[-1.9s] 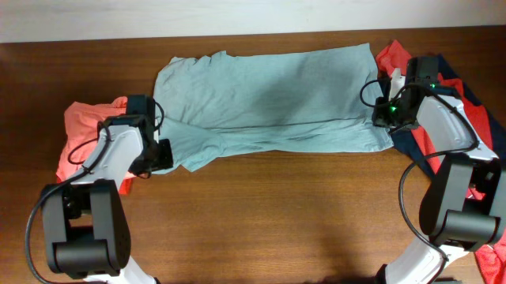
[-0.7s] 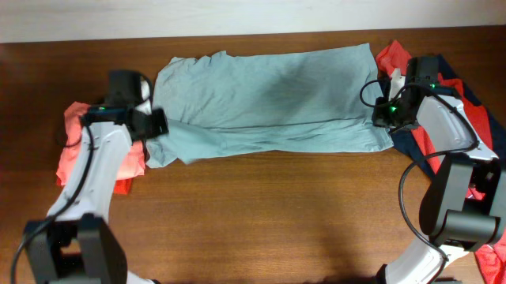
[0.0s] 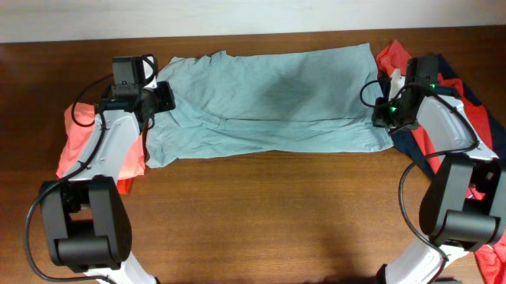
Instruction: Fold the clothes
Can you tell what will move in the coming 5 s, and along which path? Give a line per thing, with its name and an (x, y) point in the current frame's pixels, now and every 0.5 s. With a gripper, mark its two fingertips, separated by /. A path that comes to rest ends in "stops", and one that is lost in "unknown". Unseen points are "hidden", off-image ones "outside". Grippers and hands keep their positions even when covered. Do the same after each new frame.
light teal T-shirt: (269, 106) (269, 106) (269, 106) (269, 106) (269, 106) (269, 106) (270, 106) (270, 106) (270, 106) (271, 112) (274, 125)
red shirt with white lettering: (454, 142) (454, 142) (454, 142) (454, 142) (454, 142) (463, 143) (473, 144) (479, 144) stops
navy blue garment: (441, 125) (441, 125) (441, 125) (441, 125) (441, 125) (445, 126) (454, 128) (459, 130) stops
robot's left gripper: (162, 94)/(166, 93) (159, 131)/(178, 127) (169, 149)/(185, 145) (169, 148)/(186, 145) (169, 148)/(186, 145) (169, 148)/(186, 145) (169, 149)/(186, 145) (169, 149)/(186, 145) (168, 153)/(185, 150) (167, 156)/(184, 152) (165, 175)/(181, 172)
robot's right gripper: (373, 118)/(387, 120) (372, 118)/(387, 120) (371, 122)/(386, 124) (376, 121)/(391, 123) (406, 110)/(406, 110) (415, 124)/(415, 124) (441, 130)/(445, 134) (387, 119)/(397, 121) (381, 137)/(397, 140) (386, 142)/(387, 142) (395, 168)/(395, 168)

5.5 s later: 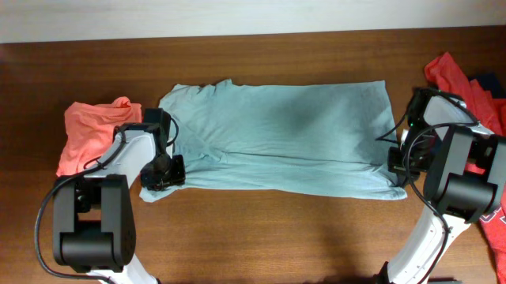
light teal T-shirt: (277, 139) (278, 142) (276, 147) (276, 150) stops
robot's left gripper: (164, 192)/(180, 189) (165, 194)/(179, 191) (171, 210)/(177, 209) (172, 216)/(184, 214) (165, 181)/(182, 178) (160, 176)/(179, 174) (153, 134)/(180, 131) (157, 86)/(182, 87) (167, 97)/(188, 98) (173, 109)/(188, 110) (178, 110)/(184, 110)
robot's right gripper: (399, 188)/(400, 188) (399, 192)/(400, 193) (400, 181)/(402, 181) (401, 181)/(401, 181) (403, 182)/(403, 182) (407, 186)/(413, 188) (409, 166)/(427, 173) (414, 144)/(432, 151) stops

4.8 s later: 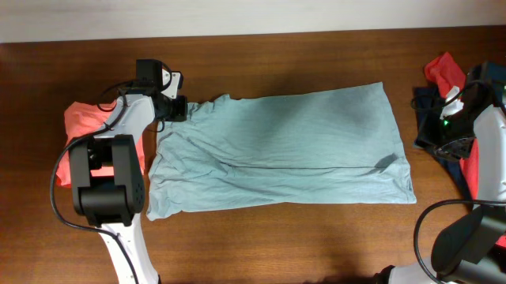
light teal T-shirt: (279, 151) (279, 151) (279, 151) (279, 151) (279, 151) (279, 149) (280, 147) (279, 149) (275, 166) (276, 169) (277, 170)
robot's left gripper: (177, 110)/(185, 110) (181, 110)/(181, 110) (174, 106)/(175, 106) (177, 108)/(177, 108) (177, 109)/(177, 109) (177, 109)/(177, 109) (176, 102)/(176, 102) (173, 109)/(173, 109) (168, 142)/(168, 142) (168, 153)/(168, 153) (160, 161)/(173, 157)
robot's right gripper: (413, 144)/(431, 151) (418, 142)/(428, 146) (413, 125)/(418, 127) (381, 92)/(395, 95) (372, 88)/(387, 91) (373, 88)/(376, 88) (381, 85)/(381, 85) (400, 104)/(400, 104) (409, 130)/(409, 130) (400, 158)/(401, 158) (408, 168)/(418, 171)

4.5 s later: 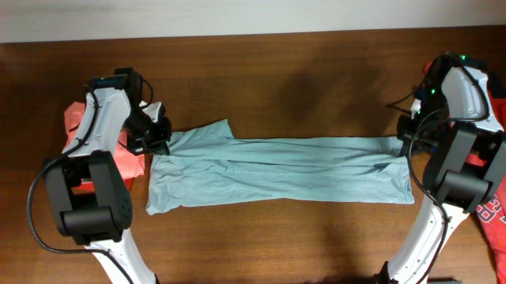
robot's left gripper: (168, 153)/(168, 153) (160, 161)/(173, 157) (156, 144)/(170, 140) (166, 117)/(182, 114) (176, 130)/(188, 128) (190, 135)/(190, 135) (185, 128)/(196, 126) (193, 131)/(203, 130) (193, 133)/(202, 132) (194, 132)/(196, 132) (198, 133)/(198, 133)
robot's right gripper: (400, 158)/(401, 158) (408, 168)/(418, 171) (411, 169)/(425, 174) stops

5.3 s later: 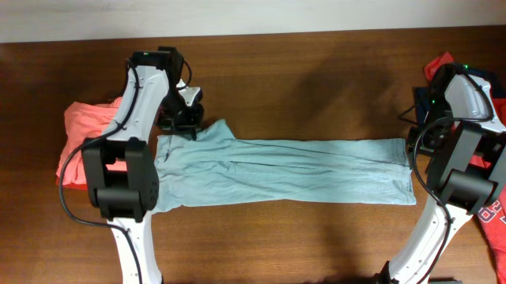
folded salmon-pink shirt: (101, 140) (101, 140) (101, 140) (101, 140) (101, 140) (101, 140) (101, 140) (98, 141) (84, 145) (76, 147) (76, 147)
folded orange-red garment: (100, 153) (100, 153) (100, 153) (100, 153) (100, 153) (100, 153) (100, 153) (97, 154) (84, 156) (77, 157) (77, 157)
robot's left gripper: (196, 139)/(196, 139) (193, 158)/(193, 158) (183, 169)/(196, 170) (185, 161)/(197, 162) (179, 177)/(191, 177) (170, 175)/(180, 175) (144, 129)/(160, 127) (120, 142)/(135, 139) (92, 155)/(107, 149) (89, 155)/(107, 146) (103, 114)/(124, 109)

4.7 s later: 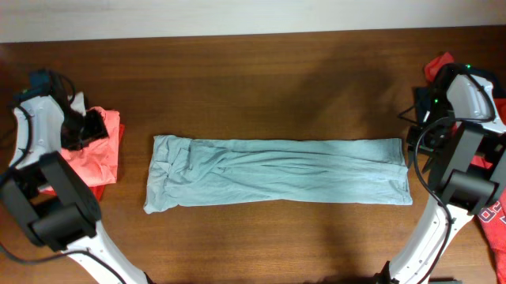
light teal T-shirt: (276, 172) (276, 172) (276, 172) (276, 172) (276, 172) (276, 172) (276, 171) (273, 170) (262, 169) (246, 171) (241, 171)
robot's left gripper: (91, 144)/(110, 136) (92, 119)/(114, 113) (71, 126)/(89, 115) (130, 142)/(148, 134) (163, 149)/(182, 145) stops
robot's right gripper: (409, 167)/(422, 172) (417, 164)/(430, 170) (416, 164)/(429, 170) (414, 154)/(432, 164) (403, 157)/(420, 167) (393, 168)/(406, 177) (394, 175)/(395, 175) (403, 149)/(403, 149) (338, 145)/(338, 145) (285, 163)/(286, 163) (262, 163)/(273, 159)

